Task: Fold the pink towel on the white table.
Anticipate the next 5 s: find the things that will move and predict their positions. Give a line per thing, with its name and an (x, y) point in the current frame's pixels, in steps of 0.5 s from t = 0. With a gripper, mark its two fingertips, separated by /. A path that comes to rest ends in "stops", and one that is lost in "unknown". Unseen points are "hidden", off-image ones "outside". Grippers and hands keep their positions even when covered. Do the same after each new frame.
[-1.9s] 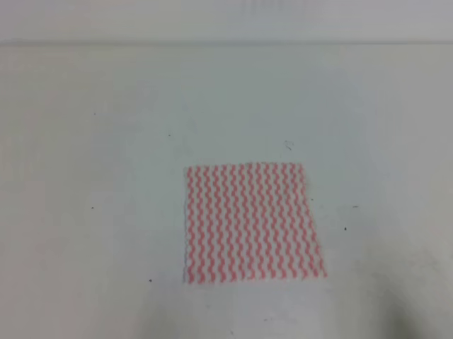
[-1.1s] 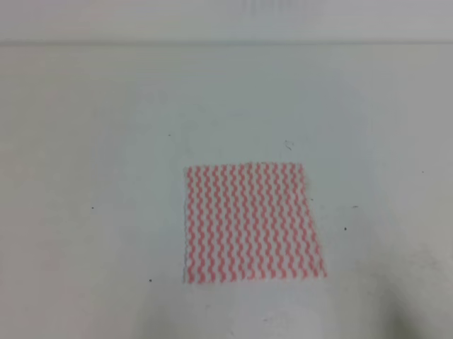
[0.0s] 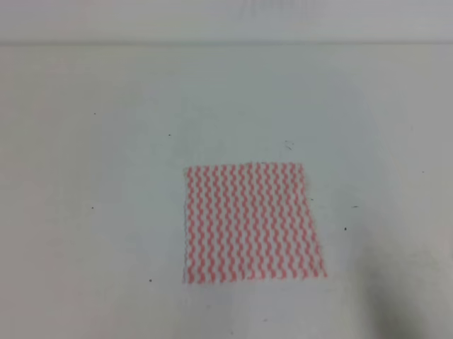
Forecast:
robot's left gripper: outside outside (23, 222)/(23, 222) (87, 193)/(87, 193) (140, 211)/(140, 211) (149, 223)/(149, 223) stops
robot's right gripper: outside outside outside (420, 248)/(420, 248) (326, 251)/(326, 251) (310, 262)/(324, 266) (304, 269)/(335, 279) (303, 281)/(332, 291) (306, 285)/(330, 293) (314, 280)/(325, 284) (310, 264)/(310, 264)

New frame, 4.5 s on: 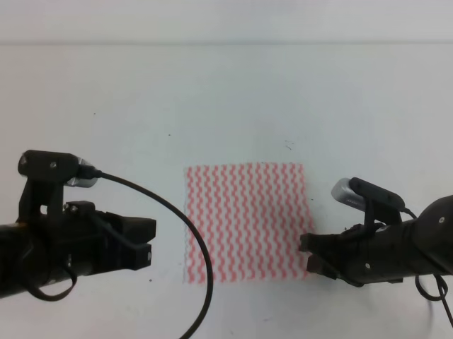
pink zigzag towel: (251, 222) (249, 218) (246, 213) (244, 209) (244, 208) (244, 208) (244, 208) (244, 207) (245, 206) (247, 200) (248, 198)
robot's left gripper: (149, 226)/(149, 226) (149, 226)/(150, 226) (164, 227)/(164, 227) (188, 241)/(189, 245) (183, 229)/(198, 274) (185, 232)/(196, 283) (186, 240)/(193, 288) (183, 254)/(186, 270) (189, 252)/(189, 252) (189, 220)/(189, 221) (186, 203)/(186, 203)
robot's right gripper: (314, 280)/(325, 284) (310, 264)/(310, 264) (290, 218)/(291, 218) (292, 201)/(293, 201) (293, 201)/(293, 201) (293, 201)/(293, 201) (293, 201)/(293, 201) (292, 201)/(293, 201) (293, 201)/(293, 201) (297, 189)/(298, 189) (300, 184)/(300, 184)

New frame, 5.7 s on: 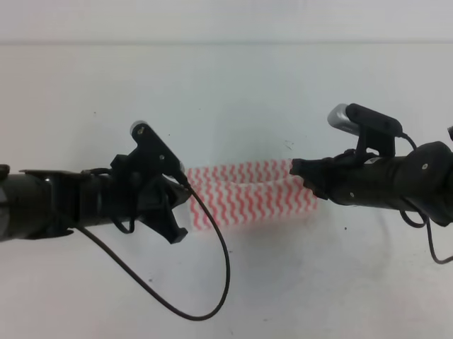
robot's left gripper: (187, 196)/(187, 196) (190, 190)/(190, 190) (188, 195)/(188, 195) (193, 181)/(193, 181) (194, 178)/(194, 178) (192, 178)/(192, 178) (192, 179)/(192, 180) (193, 185)/(193, 185) (193, 187)/(194, 187) (196, 179)/(196, 179) (198, 174)/(198, 174)
robot's right gripper: (308, 179)/(308, 179) (307, 181)/(307, 181) (301, 185)/(302, 185) (299, 180)/(300, 180) (300, 171)/(301, 171) (294, 171)/(294, 171) (294, 171)/(294, 171) (294, 174)/(294, 174) stops

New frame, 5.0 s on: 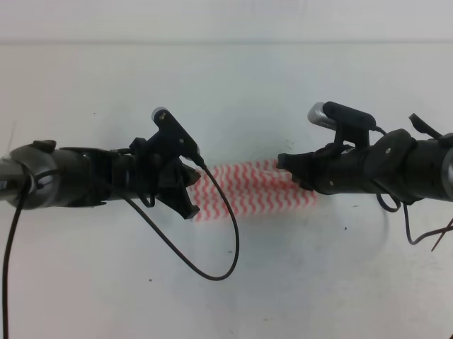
robot's left gripper: (198, 174)/(198, 174) (198, 173)/(198, 173) (195, 170)/(195, 170) (195, 167)/(195, 168) (195, 167)/(195, 167) (195, 170)/(195, 171) (194, 172)/(194, 172) (193, 172)/(194, 172) (192, 172)/(193, 172) (192, 172)/(193, 172) (191, 167)/(196, 175)

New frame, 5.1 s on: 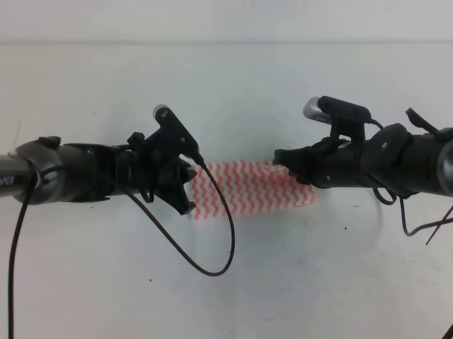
robot's left gripper: (189, 165)/(197, 177) (181, 123)/(205, 152) (195, 121)/(210, 133) (203, 168)/(205, 170) (205, 169)/(206, 170) (236, 171)/(237, 173) (254, 179)/(255, 180) (265, 188)/(266, 190) (267, 188)/(268, 189) (268, 180)/(268, 182) (267, 183)/(268, 184)

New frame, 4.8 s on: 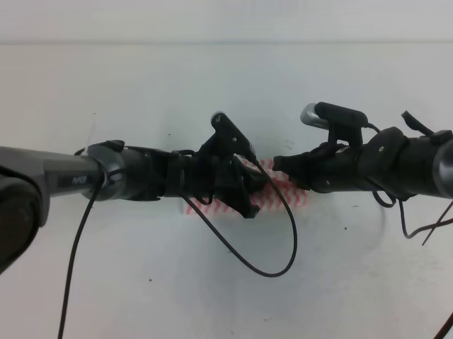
robot's left gripper: (267, 182)/(267, 183) (270, 178)/(271, 179) (271, 176)/(272, 177) (271, 180)/(272, 181) (271, 180)/(272, 181) (271, 180)/(272, 181) (271, 181)/(272, 182) (276, 174)/(277, 175) (274, 169)/(275, 170) (273, 168)/(273, 169) (257, 141)/(258, 142)
robot's right gripper: (291, 176)/(291, 176) (293, 174)/(293, 174) (294, 171)/(294, 171) (296, 167)/(296, 167) (296, 166)/(297, 166) (295, 167)/(295, 167) (294, 157)/(294, 157) (294, 156)/(294, 156) (292, 156)/(296, 158) (284, 145)/(313, 154) (282, 140)/(308, 145)

